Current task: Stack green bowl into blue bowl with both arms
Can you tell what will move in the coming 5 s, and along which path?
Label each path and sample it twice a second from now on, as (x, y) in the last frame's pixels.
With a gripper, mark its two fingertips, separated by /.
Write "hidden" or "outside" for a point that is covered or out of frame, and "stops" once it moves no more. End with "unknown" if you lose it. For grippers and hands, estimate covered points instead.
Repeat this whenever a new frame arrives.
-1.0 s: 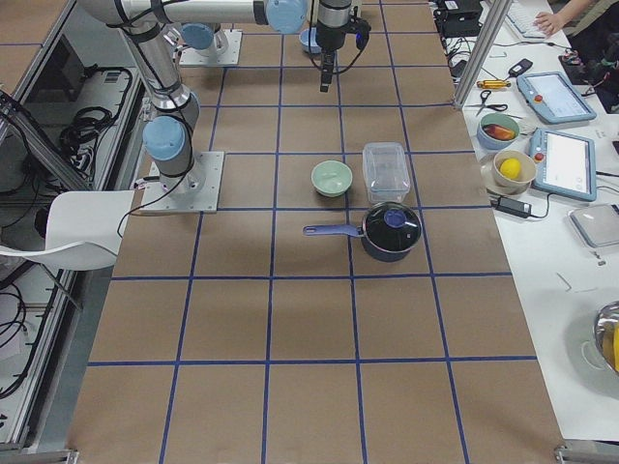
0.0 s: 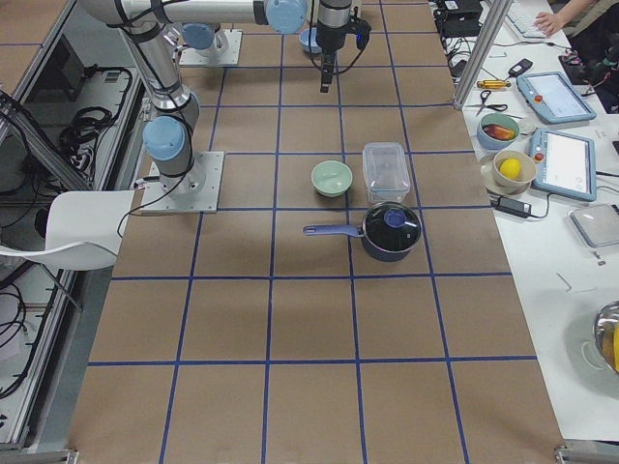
green bowl: (332, 178) (332, 178) (332, 178) (332, 178) (332, 177) (335, 174) (338, 169) (341, 155) (342, 133) (343, 109) (344, 88)
blue bowl: (314, 41) (314, 41) (314, 41) (315, 41) (317, 43) (324, 57) (331, 72) (341, 94) (343, 100) stops
right gripper: (324, 93)/(326, 88) (330, 140)/(333, 135) (335, 188)/(339, 182) (338, 195)/(339, 188) (340, 199)/(339, 191) (339, 195)/(339, 189) (338, 190)/(340, 185) (341, 179)/(343, 173) (343, 155)/(345, 150) (343, 126)/(345, 122) (343, 101)/(345, 97)
left gripper: outside outside (309, 50)/(311, 44) (313, 50)/(314, 45) (317, 52)/(318, 48) (325, 65)/(326, 62) (333, 79)/(333, 75) (340, 94)/(341, 90) outside outside outside

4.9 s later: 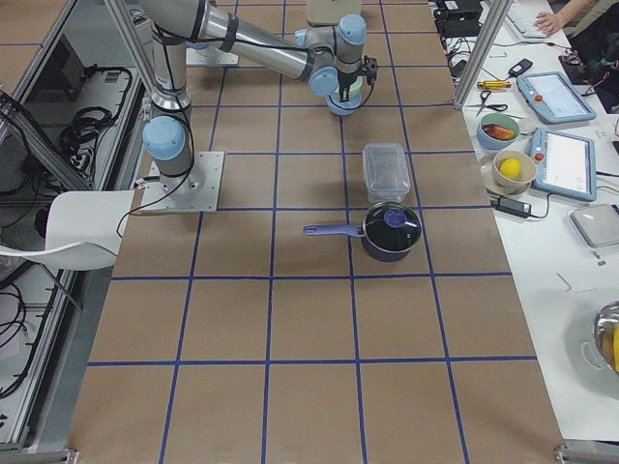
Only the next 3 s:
right gripper: (343, 101)/(345, 97) (343, 103)/(345, 98) (342, 103)/(344, 98) (338, 98)/(340, 93) (334, 93)/(336, 88) (331, 89)/(333, 84) (329, 86)/(331, 81)

